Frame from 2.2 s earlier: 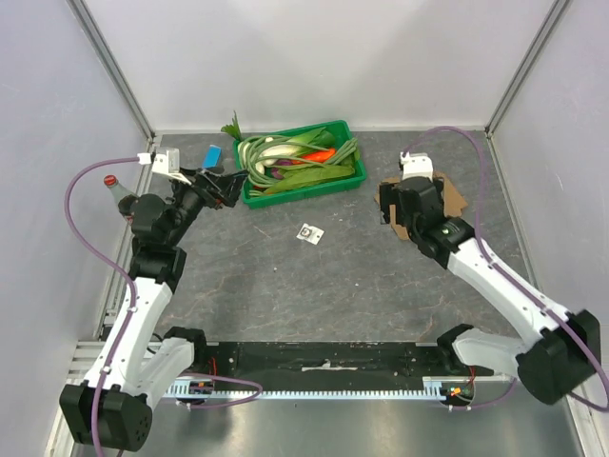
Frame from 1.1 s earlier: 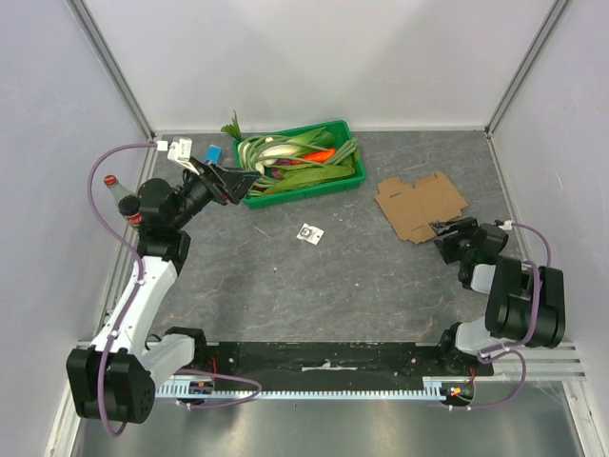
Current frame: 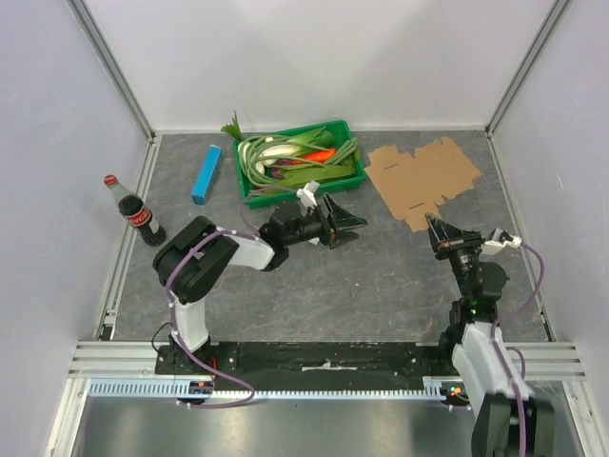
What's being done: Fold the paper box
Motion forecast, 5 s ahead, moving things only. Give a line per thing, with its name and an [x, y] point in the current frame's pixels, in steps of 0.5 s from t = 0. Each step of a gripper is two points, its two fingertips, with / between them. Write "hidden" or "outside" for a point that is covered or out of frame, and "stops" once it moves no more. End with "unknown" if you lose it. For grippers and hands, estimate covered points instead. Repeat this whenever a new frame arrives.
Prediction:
brown cardboard box blank: [422, 180] [417, 194] [411, 198] [407, 200] [400, 206] [392, 212] [354, 215] [348, 246] [353, 248] [357, 236] [345, 230]
robot's left gripper: [358, 234]/[365, 222] [361, 238]/[366, 226] [377, 209]/[378, 200] [376, 220]/[380, 210] [375, 228]/[378, 215] [365, 229]/[365, 229] [322, 211]/[322, 211] [315, 247]/[315, 247] [315, 256]/[315, 256] [280, 207]/[295, 221] [290, 210]/[301, 218]
robot's right gripper: [427, 215]/[427, 215] [423, 225]/[423, 225] [417, 231]/[417, 231] [416, 231]/[416, 231] [414, 232]/[414, 232] [407, 235]/[409, 245] [396, 213]/[418, 211] [346, 211]/[354, 192] [342, 226]/[342, 226] [374, 208]/[374, 208] [379, 199]/[379, 199]

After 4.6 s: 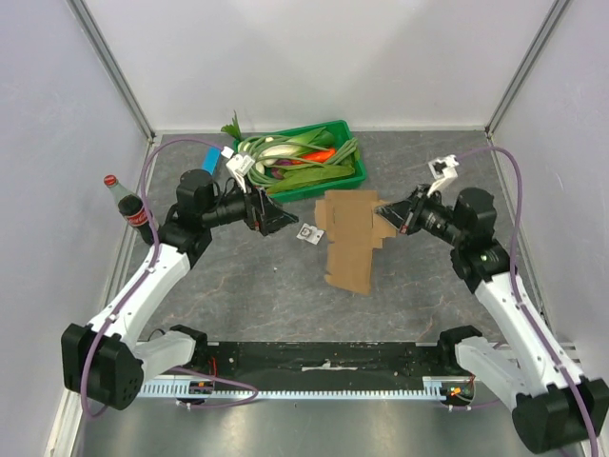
brown cardboard box blank: [353, 236] [342, 227] [335, 230] [333, 243] [337, 256] [342, 266] [345, 273] [343, 273] [334, 273] [328, 274] [329, 273]
robot's left gripper: [283, 206]/[297, 217] [291, 209]/[301, 217] [299, 214]/[301, 217] [301, 224]/[301, 224] [311, 243]/[311, 243] [313, 248]/[313, 248] [312, 238]/[314, 248] [321, 209]/[322, 210] [324, 224]/[324, 225] [322, 226]/[323, 231] [317, 228]/[317, 235]
robot's right gripper: [377, 208]/[377, 208] [378, 198]/[378, 198] [375, 208]/[375, 208] [364, 200]/[382, 189] [338, 224]/[345, 209] [343, 239]/[344, 226] [341, 242]/[341, 242] [341, 245]/[341, 245] [333, 241]/[333, 241] [326, 243]/[326, 243] [327, 238]/[327, 238]

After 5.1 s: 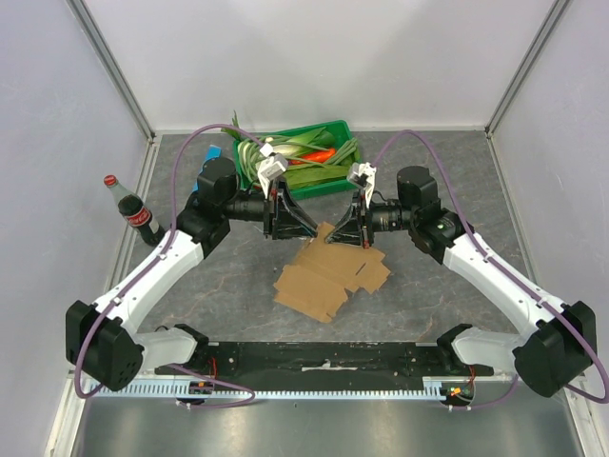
brown cardboard box blank: [329, 272] [326, 276] [322, 277] [319, 277] [336, 255] [347, 254] [350, 255] [353, 266] [361, 280] [363, 284] [356, 286]
robot's left gripper: [317, 227]/[317, 233] [312, 221]/[312, 224] [317, 227]/[317, 230] [319, 231]/[319, 231] [288, 200]/[291, 205] [317, 230]/[317, 232] [324, 241]/[324, 242] [312, 226]/[320, 232] [313, 236]/[326, 241] [327, 245]/[335, 249] [325, 253]/[325, 253]
robot's right gripper: [326, 238]/[326, 238] [324, 244]/[324, 244] [320, 244]/[320, 244] [316, 243]/[316, 243] [340, 221]/[340, 221] [357, 217]/[357, 217] [357, 218]/[357, 218] [356, 221]/[356, 221] [357, 252]/[357, 252] [356, 249]/[356, 249] [356, 247]/[360, 243]

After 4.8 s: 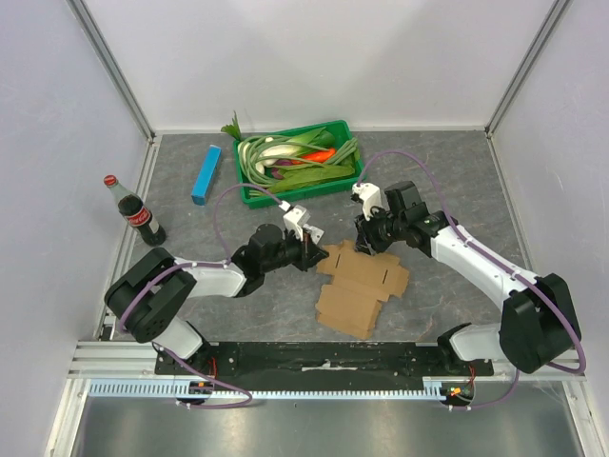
brown cardboard box blank: [359, 286] [349, 286] [343, 285] [342, 283] [341, 286] [341, 287] [339, 287] [337, 286] [337, 286] [335, 285] [329, 277]
robot's left gripper: [327, 252]/[327, 252] [325, 250]/[325, 250] [312, 240]/[322, 245] [314, 246]/[321, 250] [322, 243]/[329, 248] [326, 243]/[331, 246] [326, 239]/[331, 242] [321, 249]/[328, 254] [324, 242]/[329, 246] [326, 240]/[326, 240] [318, 231]/[318, 231]
robot's right gripper: [355, 248]/[360, 243] [352, 249]/[356, 245] [350, 249]/[350, 249] [345, 245]/[345, 245] [342, 248]/[342, 248] [342, 249]/[342, 249] [342, 249]/[342, 249] [339, 246]/[339, 246] [339, 247]/[339, 247] [339, 248]/[353, 234] [352, 233]/[368, 245]

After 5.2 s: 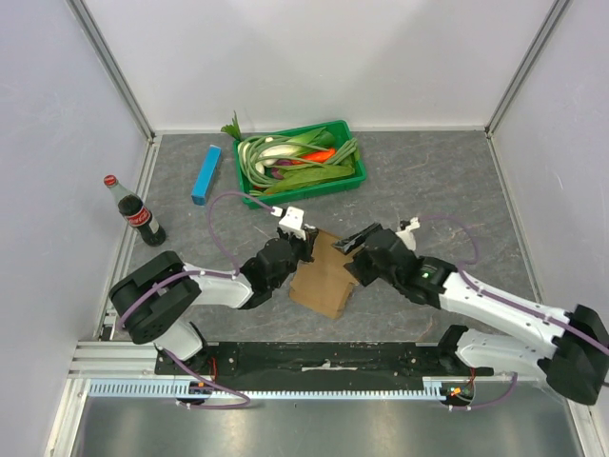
brown cardboard box blank: [326, 273] [328, 269] [340, 266] [342, 267] [343, 269] [347, 270] [359, 273] [366, 276] [367, 270] stops
robot's left gripper: [317, 230]/[317, 230] [318, 226]/[318, 226] [320, 228]/[320, 228] [320, 230]/[320, 230] [323, 231]/[323, 231] [324, 232]/[324, 232] [307, 241]/[323, 248] [311, 253]/[318, 255] [326, 254]/[333, 257] [329, 251]/[338, 257] [331, 252]/[339, 258]
robot's right gripper: [335, 243]/[346, 262] [338, 237]/[342, 249] [345, 230]/[349, 244] [346, 228]/[350, 242] [350, 227]/[353, 239] [349, 231]/[350, 233] [362, 245]/[362, 245] [370, 250]/[370, 250] [370, 240]/[370, 240] [368, 244]/[368, 244] [370, 246]/[370, 246]

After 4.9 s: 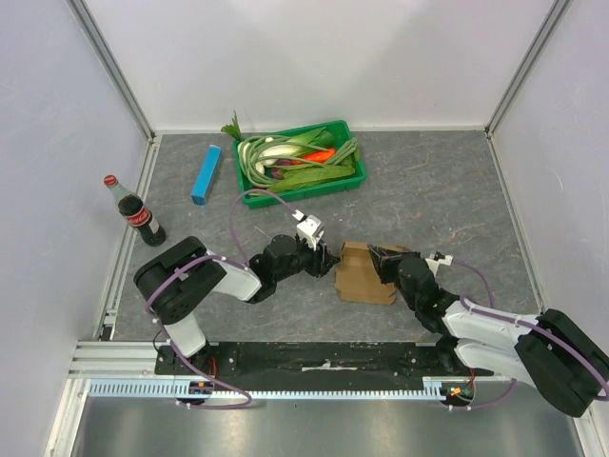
robot's left gripper: [331, 251]/[339, 258] [335, 252]/[345, 260] [336, 252]/[345, 259] [337, 251]/[345, 256] [341, 249]/[346, 252] [343, 242]/[343, 242] [343, 245]/[343, 245] [330, 250]/[339, 256] [339, 248]/[346, 252] [339, 249]/[343, 251] [339, 247]/[339, 248]

